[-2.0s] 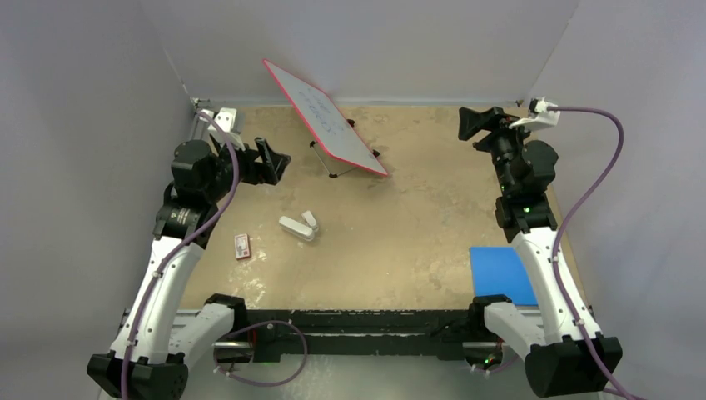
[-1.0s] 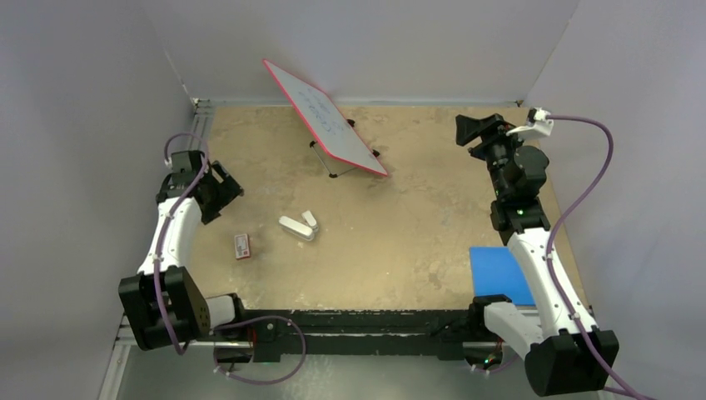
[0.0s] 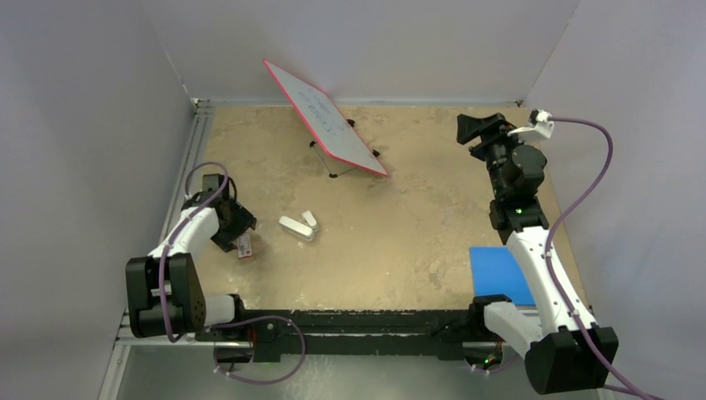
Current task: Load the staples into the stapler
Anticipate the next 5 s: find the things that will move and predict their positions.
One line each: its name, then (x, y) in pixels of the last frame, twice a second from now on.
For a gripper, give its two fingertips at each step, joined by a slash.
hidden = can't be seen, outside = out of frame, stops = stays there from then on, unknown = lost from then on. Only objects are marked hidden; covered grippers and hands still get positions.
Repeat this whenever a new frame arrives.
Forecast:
red and white staple box: (244, 245) (245, 246) (248, 246) (263, 245) (313, 244) (362, 243) (400, 242) (399, 242) (398, 242) (397, 243) (391, 247)
robot's left gripper: (238, 245)/(253, 228) (239, 247)/(260, 228) (238, 253)/(256, 235) (255, 250)/(265, 242) (297, 264)/(309, 261) (352, 270)/(362, 276) (388, 239)/(400, 249) (371, 250)/(389, 257) (371, 250)/(384, 247) (378, 252)/(385, 249) (370, 245)/(374, 243)
robot's right gripper: (462, 115)/(481, 126) (462, 115)/(481, 126) (462, 115)/(481, 126) (455, 119)/(472, 128) (440, 148)/(453, 158) (431, 176)/(442, 186) (429, 192)/(439, 200) (419, 215)/(429, 221) (410, 224)/(417, 228) (408, 234)/(410, 235) (396, 238)/(397, 239)

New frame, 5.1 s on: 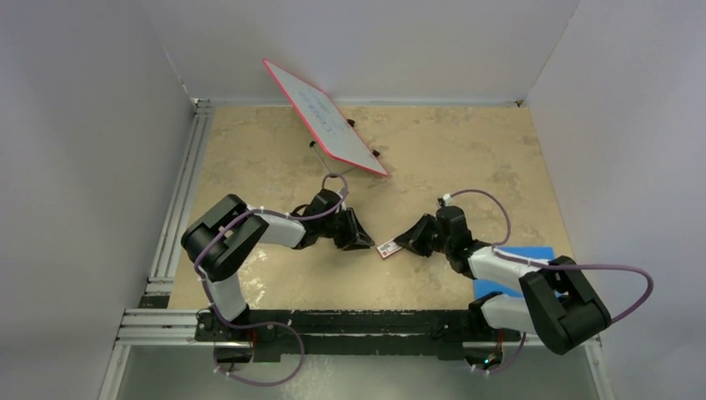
red and white staple box: (389, 248) (390, 248) (392, 248) (385, 243) (377, 234) (378, 233) (378, 233) (378, 233) (378, 233) (374, 234) (372, 235)
robot's left gripper: (370, 245)/(373, 242) (365, 251)/(377, 245) (379, 256)/(385, 252) (374, 246)/(378, 244) (364, 229)/(371, 226) (348, 226)/(358, 222) (333, 228)/(353, 216) (336, 228)/(352, 215) (344, 226)/(356, 216) (351, 227)/(359, 220) (359, 234)/(365, 229)
robot's right gripper: (395, 239)/(396, 240) (398, 221)/(409, 228) (394, 236)/(402, 240) (390, 239)/(396, 242) (382, 233)/(389, 237) (381, 212)/(399, 210) (371, 211)/(386, 196) (373, 238)/(383, 219) (376, 239)/(382, 226) (373, 238)/(377, 228) (369, 243)/(372, 233)

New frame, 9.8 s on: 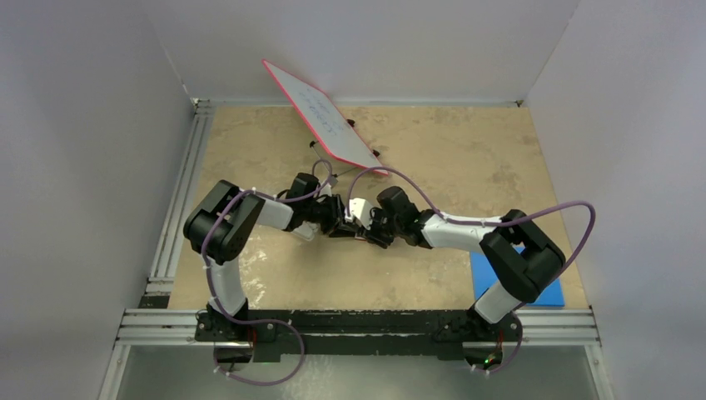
robot's left gripper: (358, 233)/(362, 230) (356, 232)/(361, 228) (352, 235)/(360, 228) (354, 233)/(360, 229) (357, 233)/(360, 230) (357, 232)/(360, 229) (355, 235)/(358, 232) (351, 238)/(357, 233) (345, 232)/(354, 226) (328, 232)/(347, 223) (338, 241)/(349, 235)
robot's right gripper: (367, 240)/(369, 229) (364, 239)/(367, 227) (357, 242)/(360, 224) (361, 242)/(365, 225) (362, 238)/(363, 227) (358, 237)/(360, 225) (353, 241)/(355, 227) (351, 237)/(358, 215) (359, 220)/(375, 205) (382, 199)/(400, 201) (379, 213)/(384, 214)

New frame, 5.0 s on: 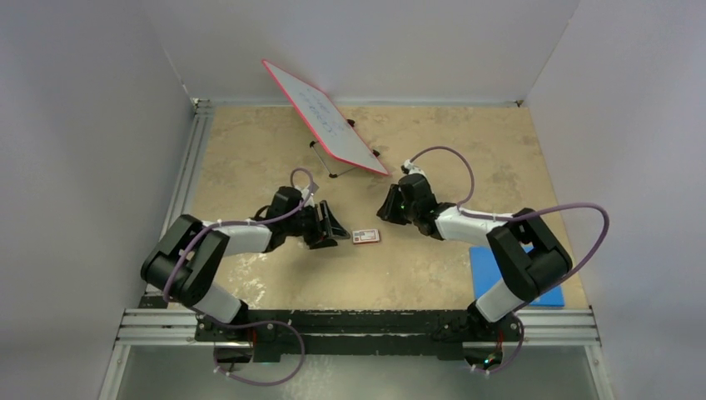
robot's left gripper: (338, 242)/(349, 235) (349, 239)/(355, 235) (355, 237)/(359, 234) (358, 236)/(361, 234) (357, 237)/(361, 235) (357, 233)/(362, 231) (354, 234)/(358, 232) stops
robot's right gripper: (378, 213)/(384, 214) (374, 222)/(378, 223) (376, 231)/(380, 232) (369, 225)/(377, 225) (369, 233)/(379, 234) (365, 235)/(383, 234) (359, 243)/(379, 237) (352, 248)/(367, 242) (348, 250)/(365, 243) (350, 254)/(362, 247) (350, 252)/(359, 243)

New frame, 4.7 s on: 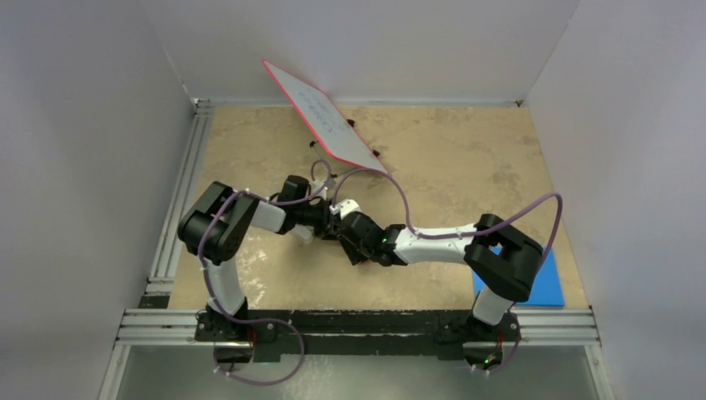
robot's right gripper: (350, 252)/(361, 245) (352, 251)/(360, 240) (354, 256)/(361, 236) (357, 253)/(361, 241) (356, 250)/(361, 238) (355, 248)/(360, 237) (356, 253)/(364, 230) (368, 253)/(376, 231) (371, 254)/(377, 238) stops

